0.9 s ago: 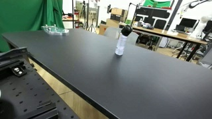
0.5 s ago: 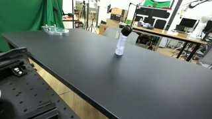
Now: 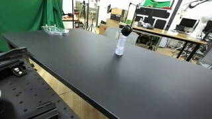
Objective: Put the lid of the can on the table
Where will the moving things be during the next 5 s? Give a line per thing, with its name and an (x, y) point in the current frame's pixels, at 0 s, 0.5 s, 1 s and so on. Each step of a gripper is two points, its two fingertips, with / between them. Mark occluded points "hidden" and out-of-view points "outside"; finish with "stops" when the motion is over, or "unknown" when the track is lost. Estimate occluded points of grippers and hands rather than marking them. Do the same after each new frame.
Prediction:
black can lid: (127, 30) (127, 30) (127, 30) (127, 30) (127, 30) (127, 30) (127, 30) (127, 30) (126, 29) (126, 26) (126, 26)
black robot gripper: outside (125, 3)/(142, 4) (125, 9)/(141, 12) (124, 15)/(139, 19) (122, 19)/(136, 23) (120, 20)/(134, 25) (121, 21)/(135, 26) (121, 23)/(134, 28) (121, 24)/(133, 29) (122, 22)/(131, 27) (122, 24)/(130, 27)

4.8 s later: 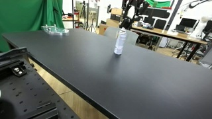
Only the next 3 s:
black can lid: (126, 24) (125, 29) (124, 33) (122, 41) (120, 50) (121, 56) (123, 59)
black robot gripper: (123, 22)/(131, 26) (121, 26)/(130, 29) (120, 30)/(130, 33) (118, 38)/(128, 40) (116, 47)/(126, 49) (115, 50)/(127, 52) (113, 48)/(130, 52)

